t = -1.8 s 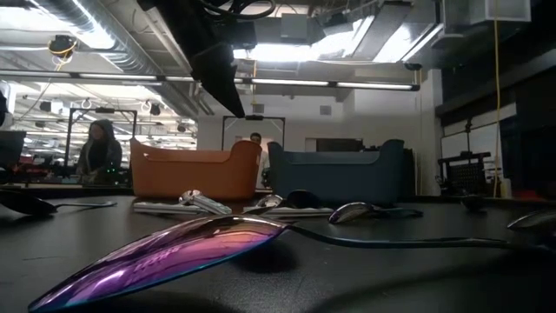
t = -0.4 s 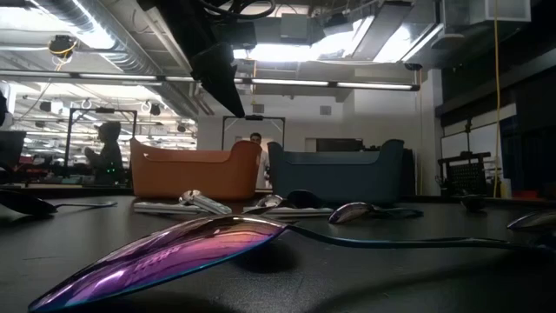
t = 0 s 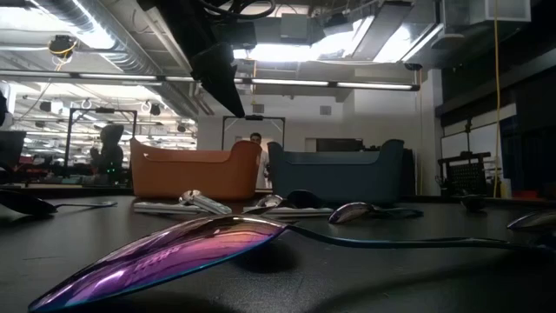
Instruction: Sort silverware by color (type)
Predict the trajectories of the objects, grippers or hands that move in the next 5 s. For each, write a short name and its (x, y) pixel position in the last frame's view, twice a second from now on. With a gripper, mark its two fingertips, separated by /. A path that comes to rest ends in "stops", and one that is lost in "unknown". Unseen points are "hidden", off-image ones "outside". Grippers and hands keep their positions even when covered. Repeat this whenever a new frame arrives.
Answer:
robot's right gripper: outside outside outside outside outside (443, 83)/(424, 87) (441, 134)/(423, 135) (417, 179)/(402, 178) (394, 196)/(380, 194) (376, 188)/(362, 186) (382, 211)/(368, 209)

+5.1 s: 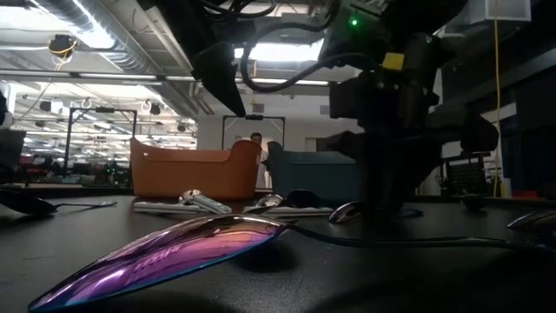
iridescent spoon: (375, 212) (375, 212) (380, 212) (380, 178) (371, 85) (367, 58) (343, 91) (335, 138) hidden hidden hidden
robot's right gripper: (384, 218)/(369, 215) (384, 221)/(370, 218) (378, 220)/(377, 220) (379, 179)/(378, 179) (365, 89)/(365, 89) (358, 63)/(358, 63) (333, 95)/(333, 95) (332, 145)/(332, 145) (325, 174)/(325, 174) (324, 184)/(324, 184) (325, 184)/(324, 184)

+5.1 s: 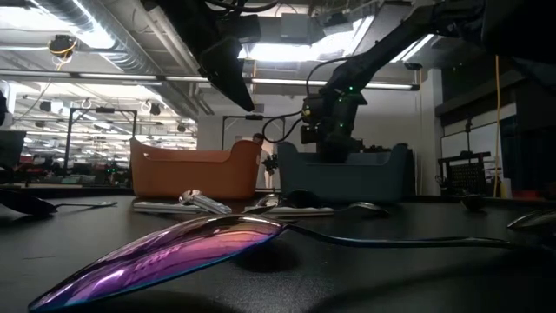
silver utensil with pale handle: (209, 205) (209, 205) (209, 205) (209, 205) (209, 205) (209, 205) (209, 205) (209, 205) (221, 207) (240, 209) (253, 198)
robot's left gripper: (250, 110)/(252, 110) (249, 112)/(254, 109) (236, 103)/(245, 94) (204, 91)/(220, 80) (202, 138)/(224, 125) (214, 192)/(238, 178) (218, 213)/(241, 201) (221, 234)/(242, 223) (226, 233)/(231, 230) (229, 232)/(230, 231) (241, 213)/(241, 213)

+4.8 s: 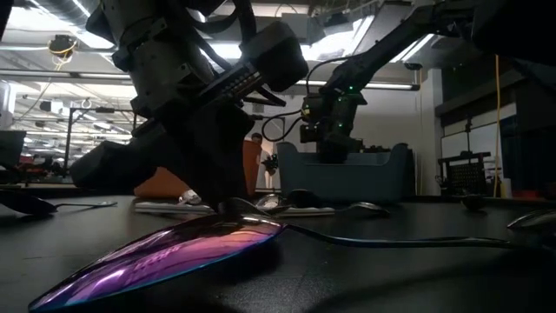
silver utensil with pale handle: (243, 208) (267, 183) (261, 128) (254, 89) (234, 75) (210, 75) (195, 96) (189, 134) (195, 145) (200, 155) (205, 166)
robot's left gripper: (233, 227)/(233, 227) (255, 173)/(256, 173) (262, 124)/(262, 124) (249, 81)/(249, 81) (229, 73)/(230, 73) (211, 87)/(211, 87) (195, 102)/(195, 102) (190, 134)/(190, 134) (185, 171)/(185, 171) stops

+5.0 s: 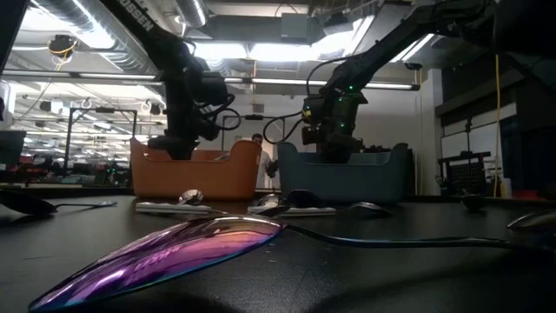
robot's left gripper: (185, 173)/(185, 173) (185, 174)/(185, 174) (185, 174)/(185, 174) (185, 174)/(185, 174) (186, 173)/(186, 173) (190, 172)/(190, 172) (193, 172)/(192, 174) (194, 172)/(192, 174) (197, 171)/(194, 172) (206, 143)/(205, 144) (215, 112)/(216, 113)
robot's right gripper: (328, 184)/(327, 184) (330, 185)/(330, 185) (333, 186)/(332, 186) (334, 177)/(332, 177) (335, 135)/(333, 136) (336, 122)/(334, 123) (336, 123)/(335, 124) (337, 123)/(335, 124) (344, 125)/(342, 126) (354, 108)/(352, 110) (358, 71)/(353, 76)

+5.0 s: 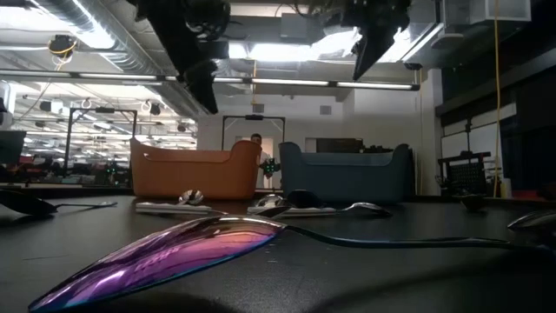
dark iridescent spoon: (54, 205) (54, 205) (54, 205) (54, 205) (54, 205) (54, 205) (54, 205) (56, 205) (64, 206) (116, 180) (196, 135)
robot's left gripper: (215, 112)/(216, 113) (219, 106)/(222, 105) (165, 114)/(169, 111) (128, 109)/(134, 107) (105, 117)/(114, 116) (88, 149)/(96, 151) (73, 175)/(81, 178) (57, 207)/(66, 210) (76, 212)/(77, 212) (141, 192)/(141, 192) (215, 136)/(215, 136)
robot's right gripper: (358, 71)/(353, 76) (356, 49)/(345, 55) (359, 41)/(346, 47) (358, 41)/(345, 47) (357, 40)/(344, 47) (357, 40)/(345, 47) (358, 40)/(345, 47) (358, 41)/(345, 47) (368, 44)/(354, 50) (379, 20)/(361, 33) outside/(344, 10)

